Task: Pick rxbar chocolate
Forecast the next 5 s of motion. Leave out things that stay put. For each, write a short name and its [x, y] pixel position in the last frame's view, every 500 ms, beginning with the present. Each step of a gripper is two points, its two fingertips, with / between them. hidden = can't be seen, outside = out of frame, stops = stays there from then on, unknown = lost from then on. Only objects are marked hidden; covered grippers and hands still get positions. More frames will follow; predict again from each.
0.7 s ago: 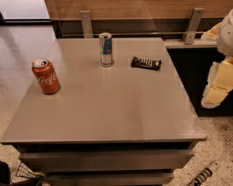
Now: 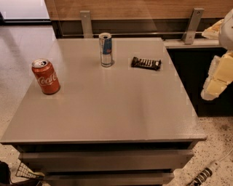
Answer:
robot gripper: [205, 97]/[203, 34] [194, 83]/[195, 30] [184, 69]/[188, 25] [171, 58]/[179, 23] [162, 56]/[172, 26] [157, 61]/[167, 33] [154, 70]/[165, 44] [151, 73]/[160, 47] [149, 75]/[157, 50] [147, 74]/[155, 53] [146, 70]/[151, 55]

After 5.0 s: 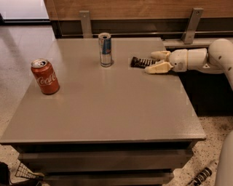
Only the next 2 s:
black rxbar chocolate bar: [146, 64] [146, 64] [145, 63] [144, 60] [141, 52]
robot gripper: [146, 70]/[151, 55] [145, 69]/[150, 56] [145, 67]/[149, 57] [144, 63]/[147, 55] [142, 54]/[145, 45]

